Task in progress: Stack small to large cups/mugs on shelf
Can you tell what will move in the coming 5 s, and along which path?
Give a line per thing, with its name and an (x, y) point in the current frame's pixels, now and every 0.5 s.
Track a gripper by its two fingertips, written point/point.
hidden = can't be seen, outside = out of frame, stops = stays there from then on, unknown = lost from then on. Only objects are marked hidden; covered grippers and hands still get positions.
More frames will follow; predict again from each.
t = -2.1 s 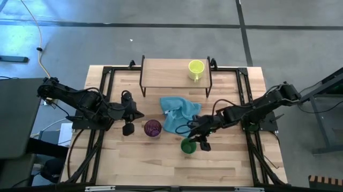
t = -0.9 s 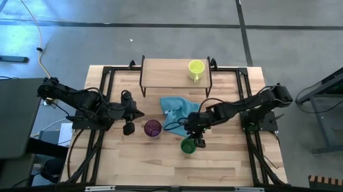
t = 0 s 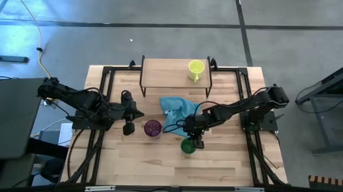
green plastic cup: (188, 147) (188, 147) (189, 147) (189, 147) (189, 146) (190, 141) (189, 132) (191, 116) (191, 107) (191, 103) (186, 98)
robot's right gripper: (188, 140)/(188, 137) (188, 140)/(188, 137) (188, 139)/(188, 138) (189, 138)/(189, 138) (189, 137)/(189, 137) (189, 133)/(189, 133) (189, 123)/(189, 123) (192, 106)/(192, 106) (193, 97)/(193, 97) (193, 92)/(193, 92) (190, 86)/(190, 86)

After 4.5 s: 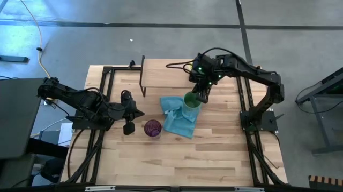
green plastic cup: (191, 103) (187, 98) (182, 93) (178, 87) (177, 80) (175, 73) (175, 70) stops
robot's right gripper: (193, 92)/(193, 92) (190, 86)/(190, 86) (185, 83)/(185, 83) (177, 74)/(177, 74) (180, 72)/(180, 72) (178, 65)/(178, 65) (180, 59)/(180, 59) stops

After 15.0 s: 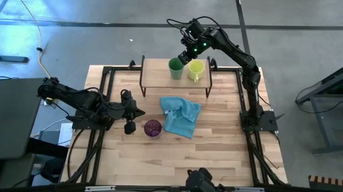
robot's right gripper: (181, 61)/(182, 61) (181, 61)/(182, 60) (181, 61)/(182, 59) (181, 60)/(183, 58) (182, 59)/(183, 58) (183, 56)/(185, 55) (188, 51)/(189, 50) (192, 45)/(193, 43) (191, 46)/(192, 43) (193, 57)/(193, 54) (208, 59)/(208, 55)

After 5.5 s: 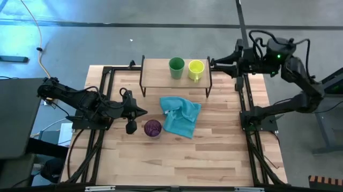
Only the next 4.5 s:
robot's left gripper: (147, 112)/(147, 112) (148, 112)/(148, 112) (148, 112)/(148, 112) (148, 112)/(148, 112) (148, 112)/(148, 112) (144, 115)/(144, 115) (145, 120)/(145, 120) (147, 121)/(147, 121) (150, 118)/(151, 121) (150, 117)/(152, 123)
robot's right gripper: (214, 66)/(214, 62) (214, 80)/(214, 77) (209, 97)/(209, 94) (207, 111)/(206, 108) (205, 116)/(204, 114) (208, 111)/(208, 109) stops

